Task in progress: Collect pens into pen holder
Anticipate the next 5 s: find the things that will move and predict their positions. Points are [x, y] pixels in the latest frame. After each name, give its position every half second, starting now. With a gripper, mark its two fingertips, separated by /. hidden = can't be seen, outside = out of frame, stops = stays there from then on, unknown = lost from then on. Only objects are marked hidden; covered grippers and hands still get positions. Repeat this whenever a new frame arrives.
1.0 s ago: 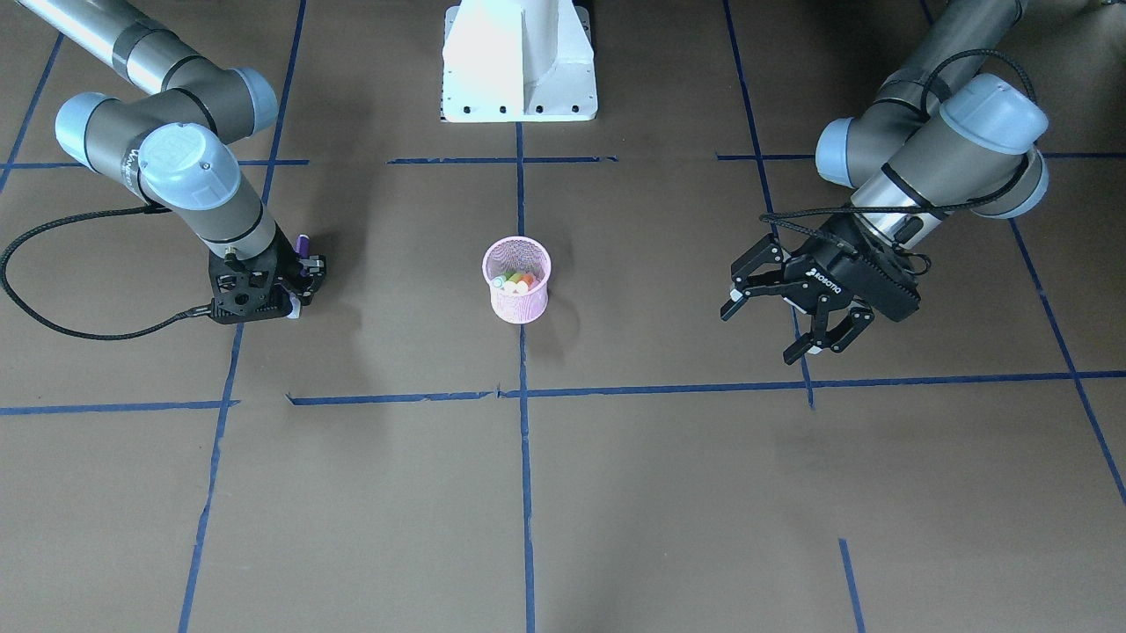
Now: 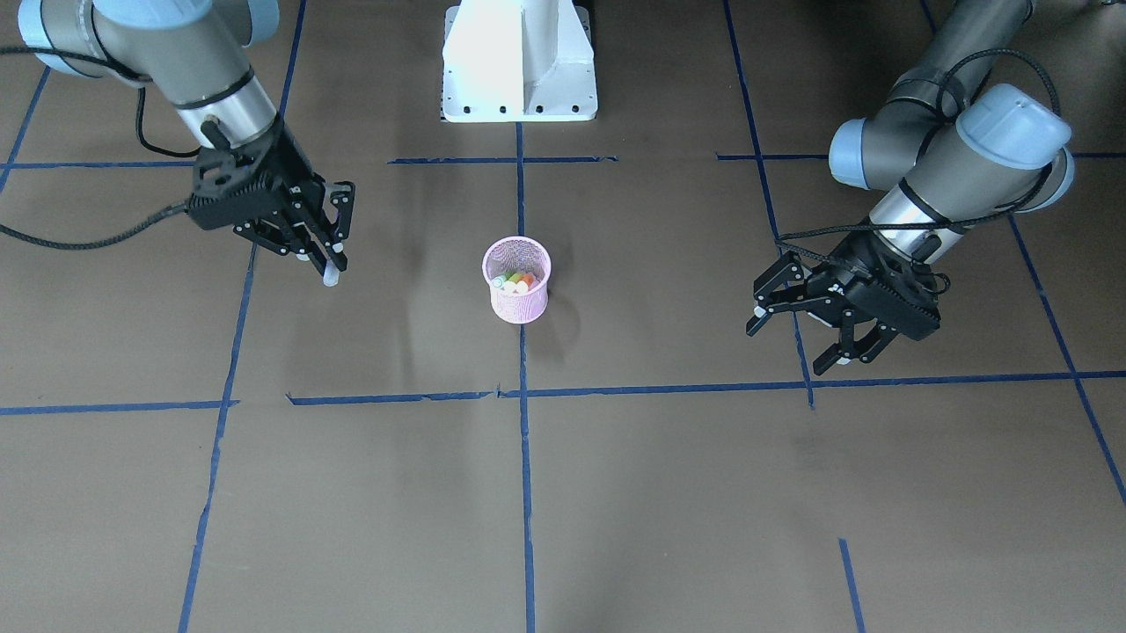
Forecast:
purple pen: [320, 258] [383, 229] [446, 200] [484, 223] [521, 249] [525, 259] [527, 266] stops
robot's left gripper: [811, 369]/[750, 333] [846, 377]/[782, 343] [873, 378]/[808, 346] [888, 371]/[825, 342] [890, 370]/[827, 341] [888, 370]/[825, 341] [887, 369]/[825, 341] [887, 369]/[824, 341] [921, 370]/[857, 341] [1054, 369]/[980, 345] outside
robot's right gripper: [344, 270]/[331, 273] [421, 246]/[407, 252] [472, 229]/[458, 235] [515, 246]/[502, 250] [540, 265]/[526, 269] [531, 272]/[519, 276] [544, 257]/[520, 265] [565, 205]/[499, 231] [457, 230]/[378, 252] [263, 277]/[170, 293] [45, 287]/outside

